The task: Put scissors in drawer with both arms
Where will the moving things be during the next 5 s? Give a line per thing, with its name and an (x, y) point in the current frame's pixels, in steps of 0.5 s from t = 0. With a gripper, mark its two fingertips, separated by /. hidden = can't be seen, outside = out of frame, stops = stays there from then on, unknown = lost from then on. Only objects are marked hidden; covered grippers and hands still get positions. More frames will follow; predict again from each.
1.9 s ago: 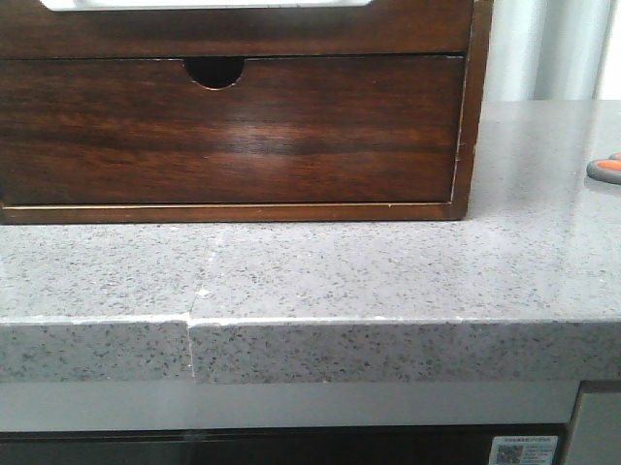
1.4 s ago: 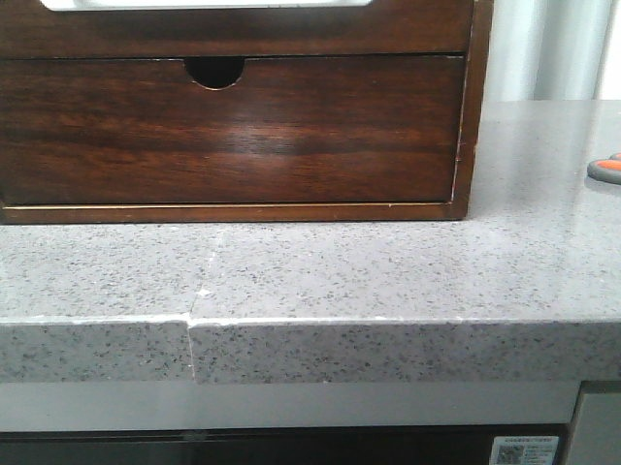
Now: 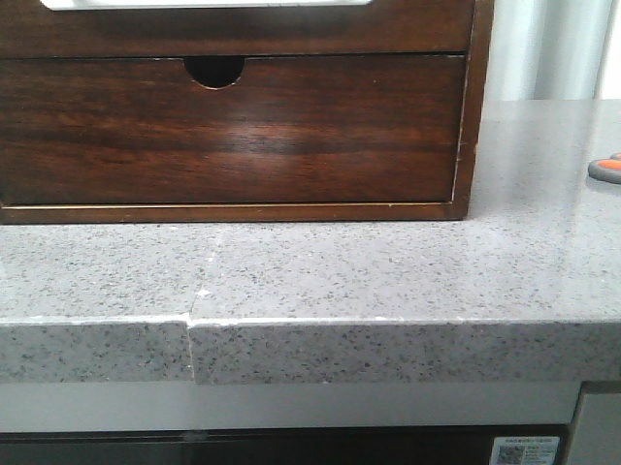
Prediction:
dark wooden drawer with white handle: (231, 26) (231, 26) (231, 26) (231, 26) (231, 26) (231, 26) (231, 26) (241, 29) (250, 32) (256, 34) (259, 36)
left gripper: outside outside outside outside outside (105, 5)/(78, 6) (107, 5)/(80, 6) (74, 4)/(50, 6) (41, 4)/(20, 7) outside outside

